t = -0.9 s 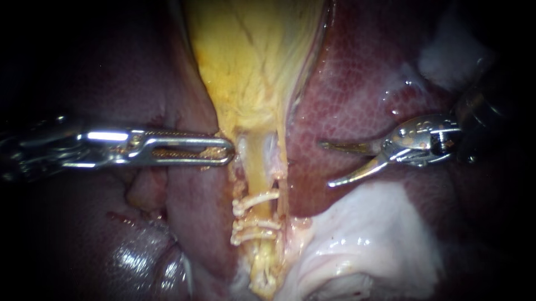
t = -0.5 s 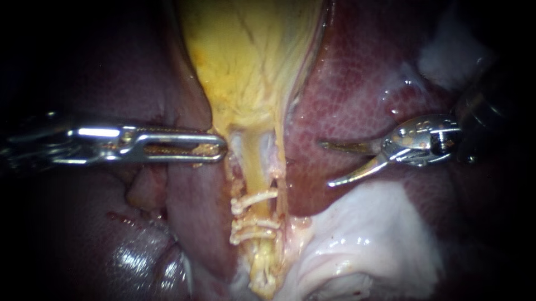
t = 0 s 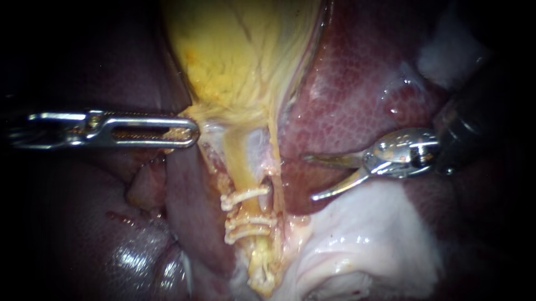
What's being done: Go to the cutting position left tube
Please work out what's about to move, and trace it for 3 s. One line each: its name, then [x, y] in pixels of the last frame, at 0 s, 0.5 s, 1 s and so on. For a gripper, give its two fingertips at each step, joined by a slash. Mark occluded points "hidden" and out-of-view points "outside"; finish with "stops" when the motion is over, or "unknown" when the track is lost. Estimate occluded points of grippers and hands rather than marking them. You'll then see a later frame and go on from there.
left gripper: [199, 130]/[198, 135] [195, 131]/[194, 136] [195, 131]/[194, 136] [195, 130]/[194, 135] [195, 120]/[194, 125] [201, 119]/[200, 124] [202, 119]/[201, 124]
right gripper: [301, 156]/[312, 198] [271, 187]/[276, 225] [258, 198]/[259, 233] [243, 201]/[242, 232] [224, 201]/[224, 232] [204, 198]/[206, 232] [199, 196]/[204, 231]

